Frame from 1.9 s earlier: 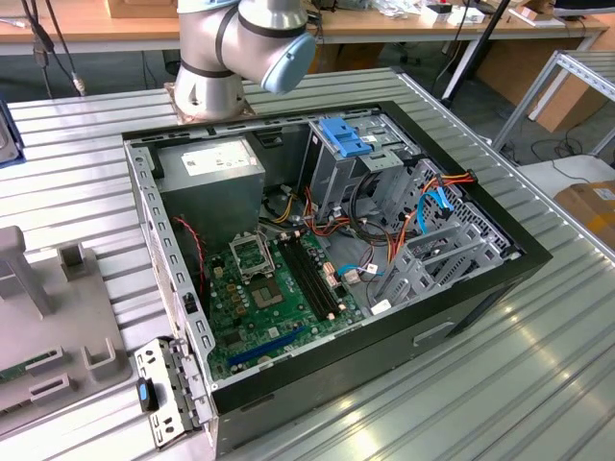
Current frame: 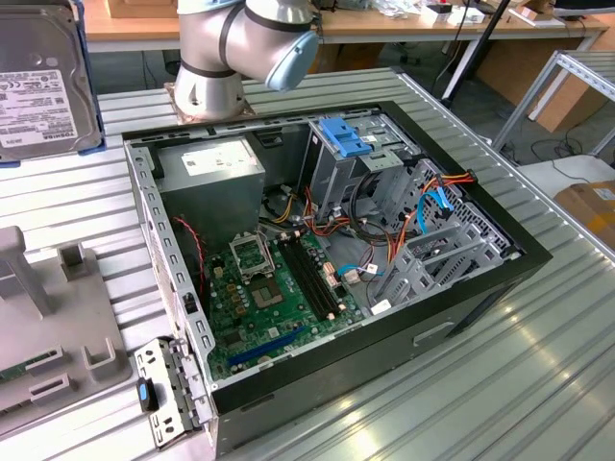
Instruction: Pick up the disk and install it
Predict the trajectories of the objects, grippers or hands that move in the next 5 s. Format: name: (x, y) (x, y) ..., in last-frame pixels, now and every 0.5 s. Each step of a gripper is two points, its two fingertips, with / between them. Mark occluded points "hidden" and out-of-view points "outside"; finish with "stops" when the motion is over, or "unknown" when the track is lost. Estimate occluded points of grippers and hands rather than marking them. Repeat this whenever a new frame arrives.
hard disk in blue caddy: (35, 79) (66, 76) (98, 73) (120, 72) (131, 70) (158, 67) (186, 66) (206, 65) (214, 65) (222, 65) (225, 69)
gripper: outside (12, 25)/(18, 44) (60, 23)/(67, 41) (83, 22)/(91, 40) (93, 22)/(101, 39) (124, 21)/(133, 37) (159, 19)/(168, 35) (184, 19)/(194, 34) (196, 18)/(206, 33) (196, 18)/(207, 34) (200, 22)/(211, 38)

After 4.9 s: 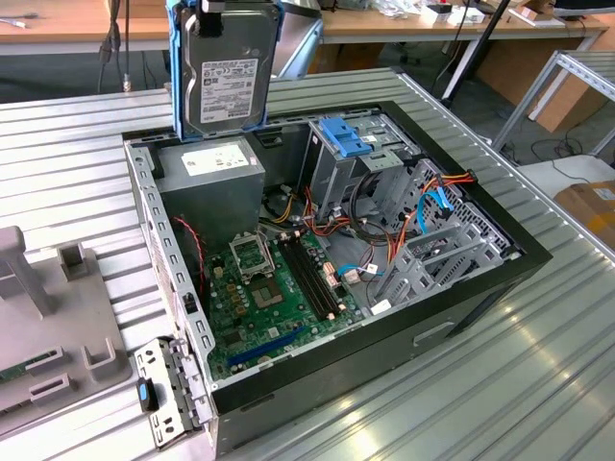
hard disk in blue caddy: (224, 67) (231, 78) (240, 89) (252, 102) (264, 115) (275, 128) (283, 138) (292, 147) (301, 157) (309, 167) (321, 169)
gripper: (199, 21)/(209, 36) (207, 31)/(218, 47) (214, 41)/(226, 58) (225, 54)/(237, 72) (238, 66)/(251, 85) (251, 81)/(265, 101) (265, 99)/(280, 120) (272, 108)/(287, 130) (281, 115)/(297, 138) (286, 119)/(303, 142) (306, 116)/(323, 139)

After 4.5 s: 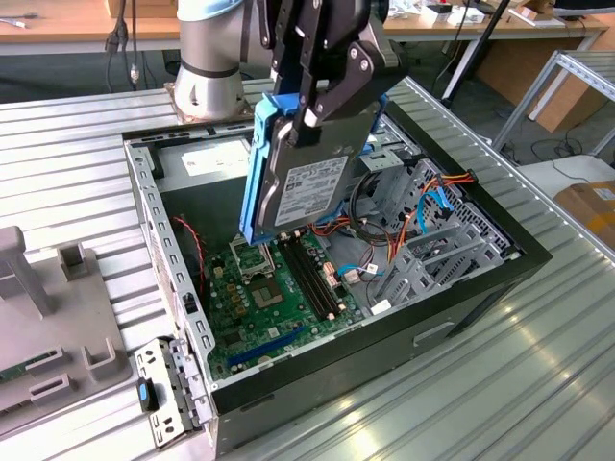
hard disk in blue caddy: (309, 167) (321, 169) (333, 171) (345, 174) (357, 176) (368, 178) (378, 180) (389, 183) (405, 181) (423, 179) (431, 179)
gripper: (286, 119)/(303, 142) (306, 116)/(323, 139) (328, 125)/(346, 148) (334, 129)/(352, 153) (342, 128)/(360, 151) (354, 126)/(372, 148) (367, 131)/(386, 154) (378, 139)/(397, 163) (394, 139)/(413, 162) (414, 138)/(434, 160) (426, 138)/(446, 160)

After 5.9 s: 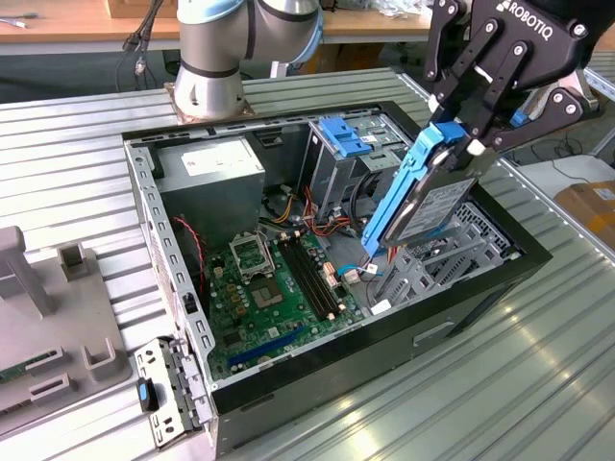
hard disk in blue caddy: (439, 182) (454, 179) (468, 175) (475, 175) (478, 176) (479, 179) (479, 182) (478, 186) (476, 190) stops
gripper: (431, 142)/(451, 164) (449, 139)/(469, 160) (473, 134)/(493, 154) (486, 132)/(505, 152) (485, 135)/(505, 154) (487, 138)/(507, 158) (487, 140)/(507, 159) (485, 147)/(505, 166) (485, 149)/(504, 168) stops

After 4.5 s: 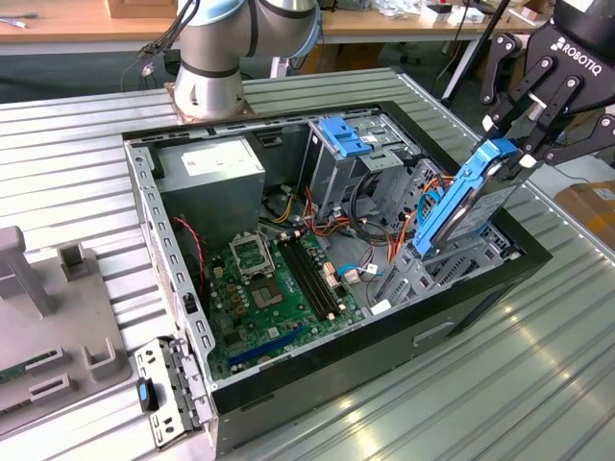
hard disk in blue caddy: (475, 193) (473, 192) (471, 192) (470, 191) (468, 192) (466, 193) (465, 195) (464, 196) (464, 197) (464, 197) (476, 180)
gripper: (484, 153)/(503, 173) (481, 151)/(500, 171) (482, 154)/(501, 173) (479, 152)/(498, 170) (477, 152)/(496, 171) (475, 155)/(494, 173) (473, 158)/(491, 176) (473, 159)/(491, 177) (472, 160)/(490, 178) (473, 160)/(490, 178) (484, 143)/(503, 162)

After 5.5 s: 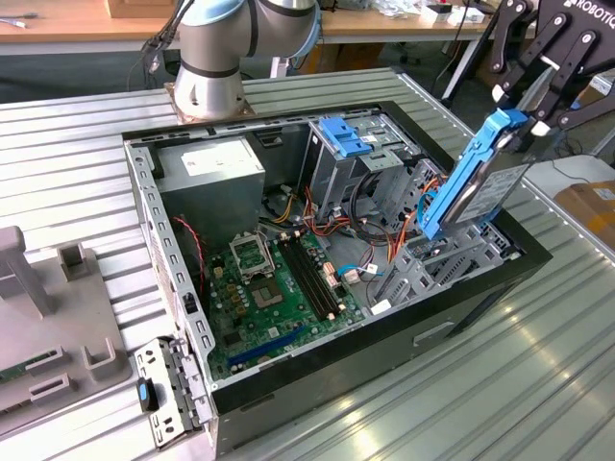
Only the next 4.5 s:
hard disk in blue caddy: (482, 170) (481, 174) (480, 179) (479, 181) (478, 183) (474, 186) (469, 191) (467, 194) stops
gripper: (493, 128)/(514, 147) (495, 131)/(515, 149) (490, 138)/(509, 157) (489, 140)/(509, 158) (487, 142)/(507, 161) (485, 145)/(504, 164) (478, 151)/(497, 170) (474, 157)/(492, 176) stops

